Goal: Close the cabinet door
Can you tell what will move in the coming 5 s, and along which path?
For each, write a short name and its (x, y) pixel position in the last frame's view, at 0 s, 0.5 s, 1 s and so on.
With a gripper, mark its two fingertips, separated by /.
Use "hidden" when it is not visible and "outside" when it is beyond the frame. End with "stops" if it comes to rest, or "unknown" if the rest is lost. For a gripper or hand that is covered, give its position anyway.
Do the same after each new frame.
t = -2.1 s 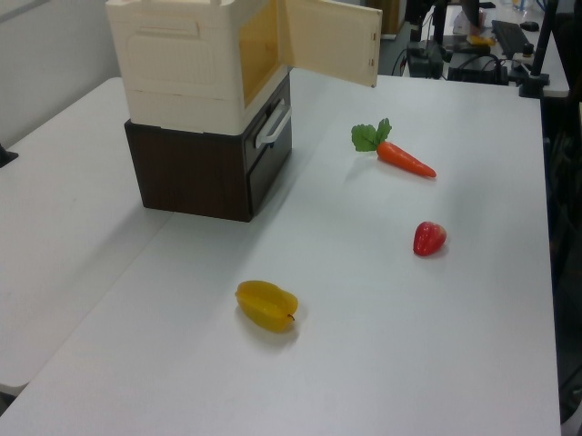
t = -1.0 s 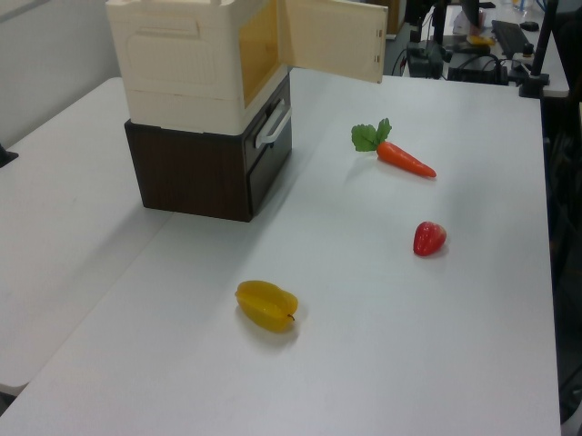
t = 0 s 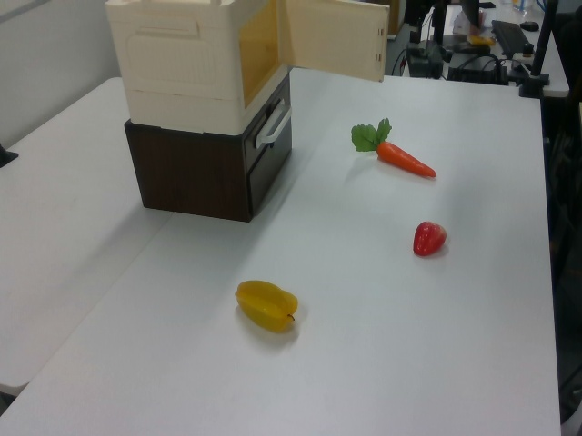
gripper: (437, 28)/(416, 42) (436, 28)/(416, 43) (436, 29)/(416, 44) (436, 29)/(416, 44) (436, 29)/(415, 44) (435, 30)/(415, 45) (435, 30)/(415, 45) (433, 34)/(413, 49) (423, 52)/(403, 69) (418, 55)/(398, 69) (417, 51)/(398, 64)

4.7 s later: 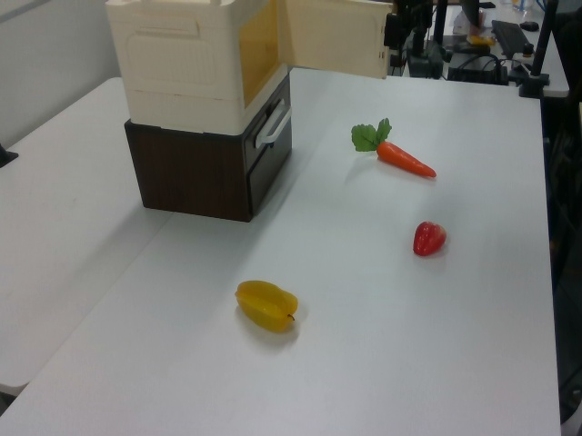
cream cabinet door: (337, 33) (337, 33) (338, 33) (338, 33) (338, 33) (333, 37) (322, 42) (306, 46) (291, 49) (282, 49) (273, 49)
gripper: (417, 53)/(397, 66) (416, 50)/(400, 63) (413, 56)/(412, 60) (408, 51)/(408, 51) (403, 47)/(403, 47) (386, 52)/(386, 53) (366, 65)/(366, 66) (340, 68)/(340, 69) (312, 71)/(311, 71) (291, 65)/(289, 67) (273, 65)/(270, 67)

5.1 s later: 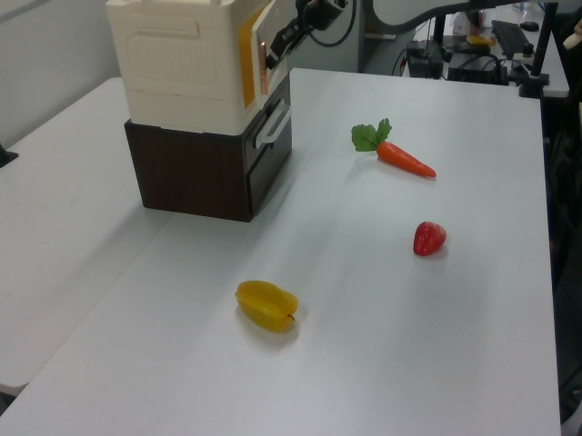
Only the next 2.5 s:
gripper: (270, 65)/(267, 66) (261, 63)/(257, 64) (255, 61)/(253, 62) (269, 82)/(266, 83) (347, 73)/(343, 75) (414, 62)/(397, 74)

